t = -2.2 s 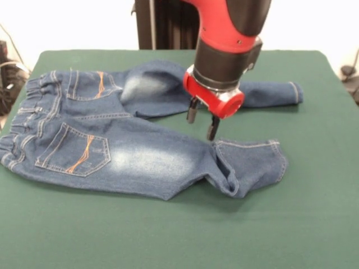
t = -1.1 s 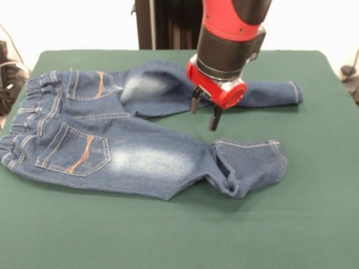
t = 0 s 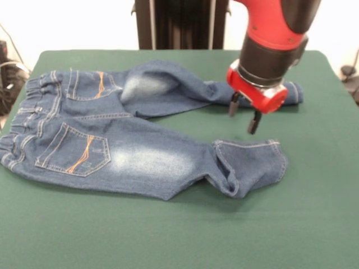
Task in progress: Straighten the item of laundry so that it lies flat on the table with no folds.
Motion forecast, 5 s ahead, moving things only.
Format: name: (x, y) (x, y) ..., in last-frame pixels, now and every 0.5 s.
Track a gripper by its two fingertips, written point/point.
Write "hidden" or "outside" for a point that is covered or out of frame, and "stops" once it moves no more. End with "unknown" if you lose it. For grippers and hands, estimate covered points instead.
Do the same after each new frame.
gripper: (246, 131)/(231, 118) (277, 127)/(261, 113) (285, 138)/(267, 123) (236, 155)/(220, 138) (184, 163)/(172, 147) (200, 160)/(188, 145) (220, 152)/(206, 137) (213, 150)/(200, 135) (217, 152)/(204, 137) (237, 152)/(223, 137) (260, 150)/(245, 136)

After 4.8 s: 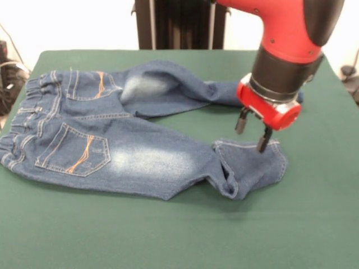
gripper: (254, 150)/(239, 136) (251, 157)/(236, 142) (227, 174)/(214, 160) (227, 174)/(215, 160) (229, 172)/(216, 157) (229, 171)/(216, 156) (238, 166)/(225, 152) (244, 159)/(230, 146) (240, 156)/(227, 143) (225, 152)/(225, 152) (223, 153)/(223, 153)

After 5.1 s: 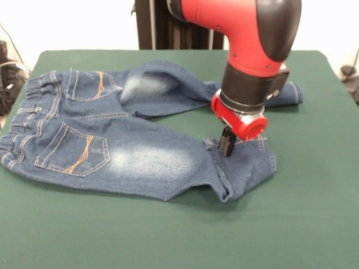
blue denim jeans: (136, 132) (136, 133) (137, 132) (139, 132) (139, 133) (141, 131) (142, 129) (142, 129) (144, 127) (147, 120) (150, 133)
gripper: (223, 154)/(223, 154) (221, 153)/(221, 153) (220, 128)/(220, 128) (225, 133)/(225, 133) (224, 143)/(224, 143) (251, 113)/(251, 113) (271, 99)/(271, 99) (277, 96)/(277, 96) (296, 94)/(296, 94) (347, 101)/(347, 101) (330, 147)/(330, 147)

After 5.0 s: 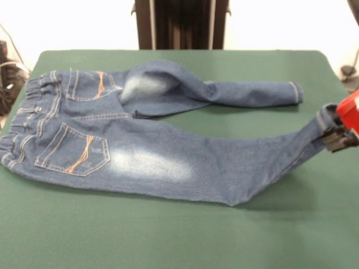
gripper: (338, 137)/(338, 137) (317, 151)/(317, 151) (321, 153)/(321, 153) (336, 166)/(318, 141) (334, 165)/(316, 140) (294, 158)/(280, 131) (254, 158)/(242, 132) (257, 166)/(243, 143) (262, 155)/(249, 135) (241, 127)/(230, 108) (242, 133)/(231, 115)

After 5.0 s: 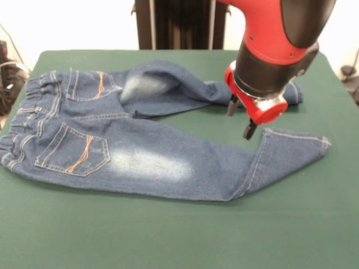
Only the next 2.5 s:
gripper: (243, 134)/(231, 116) (243, 145)/(230, 128) (252, 141)/(239, 125) (257, 138)/(244, 123) (266, 136)/(251, 120) (264, 140)/(250, 124)

